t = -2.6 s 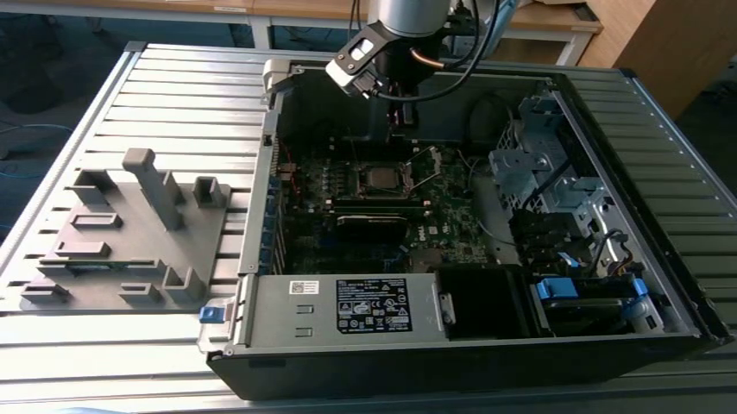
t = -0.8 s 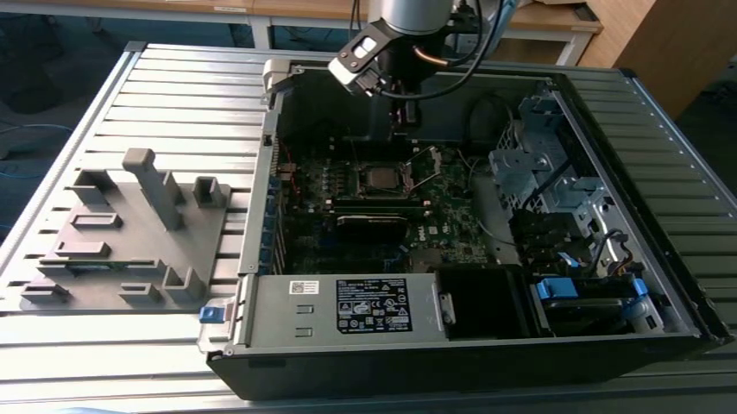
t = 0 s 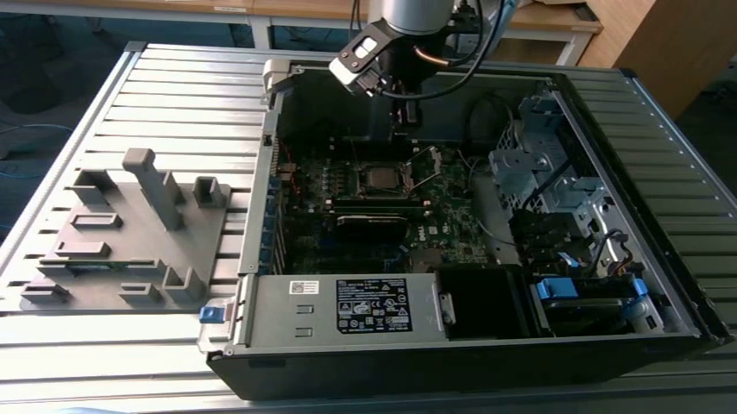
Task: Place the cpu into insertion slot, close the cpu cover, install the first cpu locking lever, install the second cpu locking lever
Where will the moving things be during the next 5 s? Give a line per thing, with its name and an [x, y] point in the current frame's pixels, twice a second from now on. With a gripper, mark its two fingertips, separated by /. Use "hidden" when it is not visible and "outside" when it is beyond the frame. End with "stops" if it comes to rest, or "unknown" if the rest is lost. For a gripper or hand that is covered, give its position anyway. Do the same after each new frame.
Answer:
gripper: [400, 145]/[400, 145] [403, 145]/[402, 144] [405, 145]/[405, 144] [408, 145]/[408, 144] [408, 145]/[408, 144] [409, 145]/[409, 144] [410, 145]/[410, 144] [412, 145]/[412, 144] [414, 145]/[414, 144] stops

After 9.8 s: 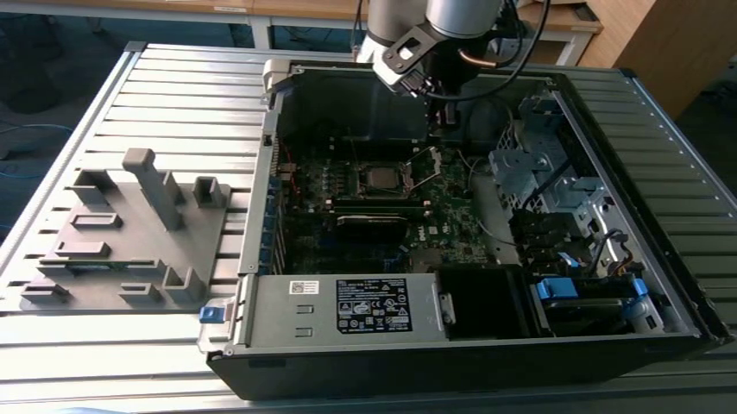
gripper: [432, 145]/[432, 144] [434, 145]/[434, 144] [436, 145]/[436, 144] [438, 145]/[438, 144] [441, 145]/[441, 144] [444, 144]/[444, 144] [446, 144]/[446, 144] [448, 144]/[448, 144] stops

